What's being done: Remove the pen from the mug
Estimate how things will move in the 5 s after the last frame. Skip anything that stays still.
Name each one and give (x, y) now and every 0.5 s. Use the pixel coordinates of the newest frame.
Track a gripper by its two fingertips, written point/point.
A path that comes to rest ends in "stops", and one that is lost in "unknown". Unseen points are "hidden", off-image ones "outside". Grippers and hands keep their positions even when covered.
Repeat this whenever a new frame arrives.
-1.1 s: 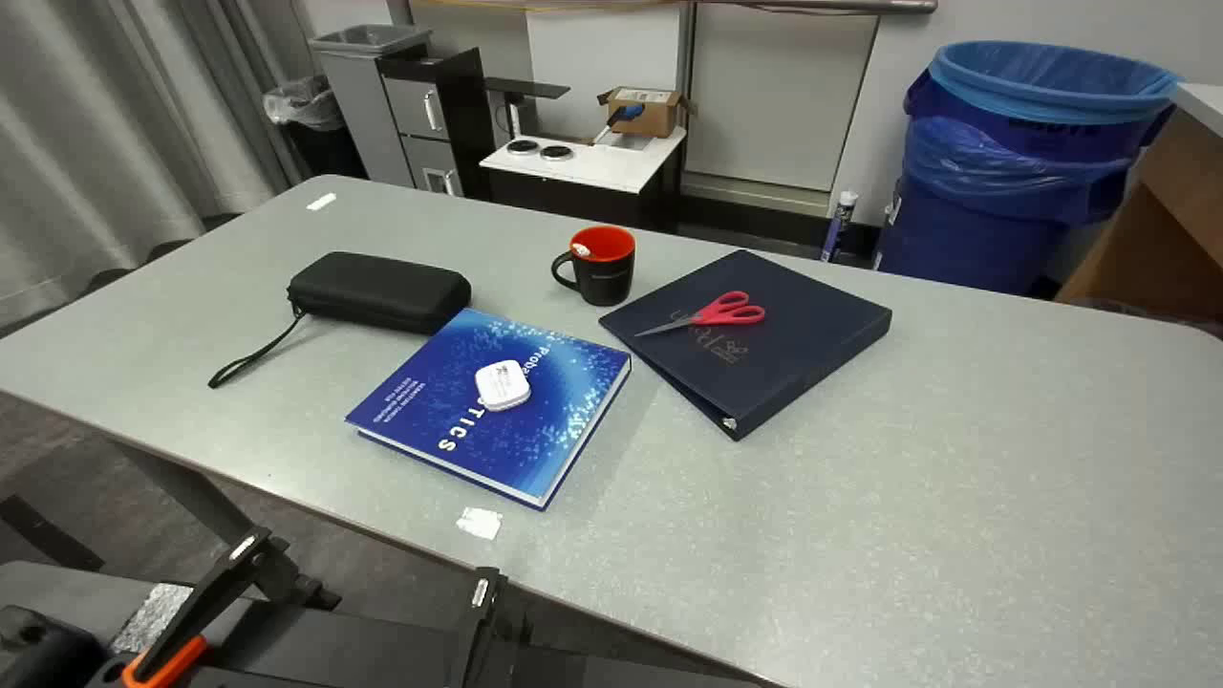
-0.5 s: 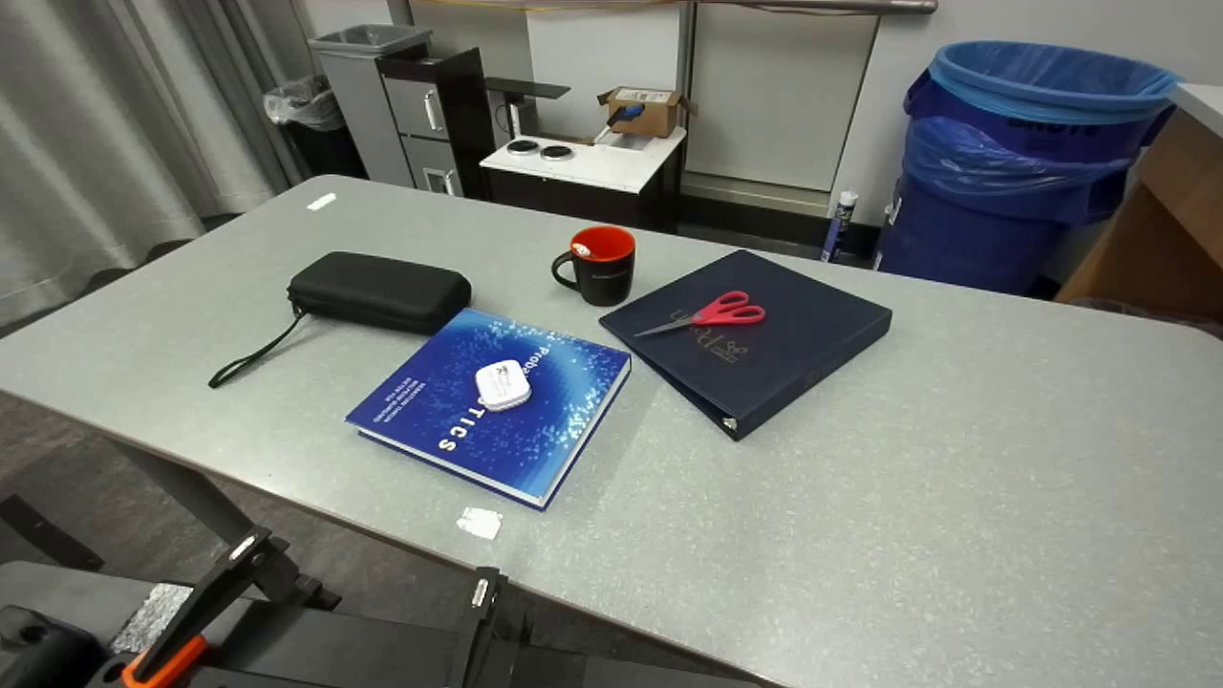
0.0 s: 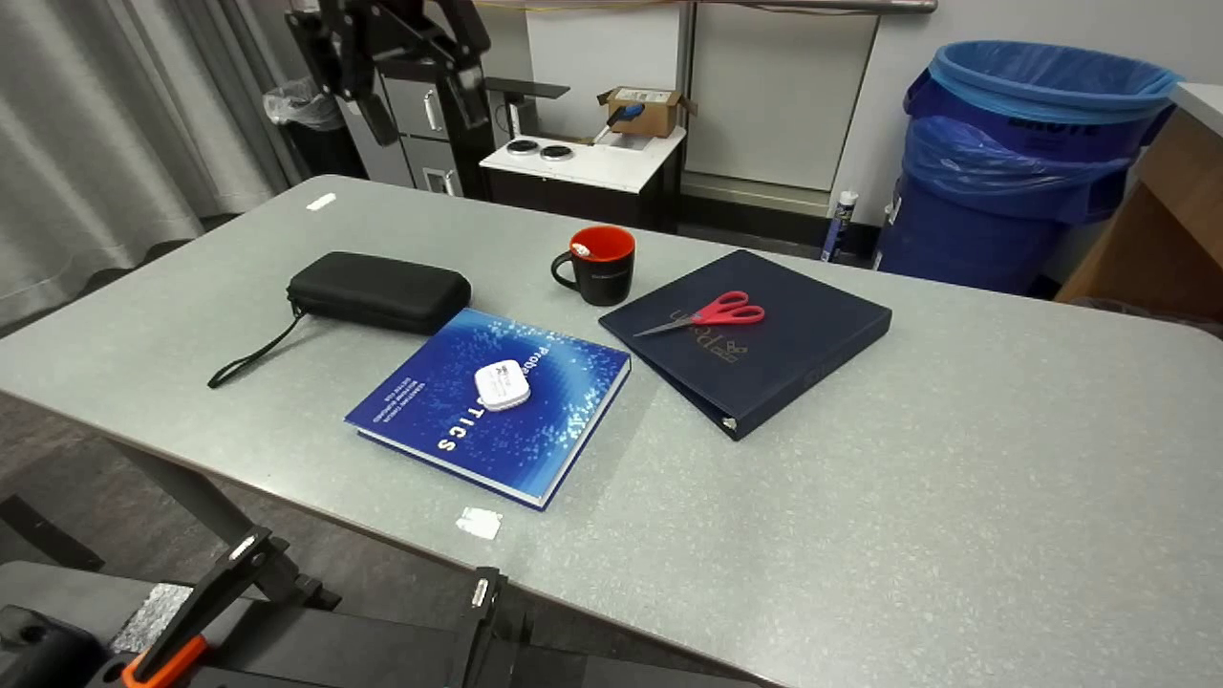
white and grey pen: (598, 264) (598, 264) (598, 264) (598, 264) (598, 264) (598, 264) (596, 263) (592, 258) (567, 228) (507, 186) (502, 211)
gripper: (476, 119)/(396, 139) (491, 137)/(412, 154) (563, 190)/(497, 196) (589, 253)/(537, 244) (590, 253)/(540, 244) (592, 258)/(544, 247) (586, 259)/(561, 252) (578, 257)/(573, 255) (550, 231)/(547, 231) (479, 196)/(475, 196) (480, 225)/(476, 225)

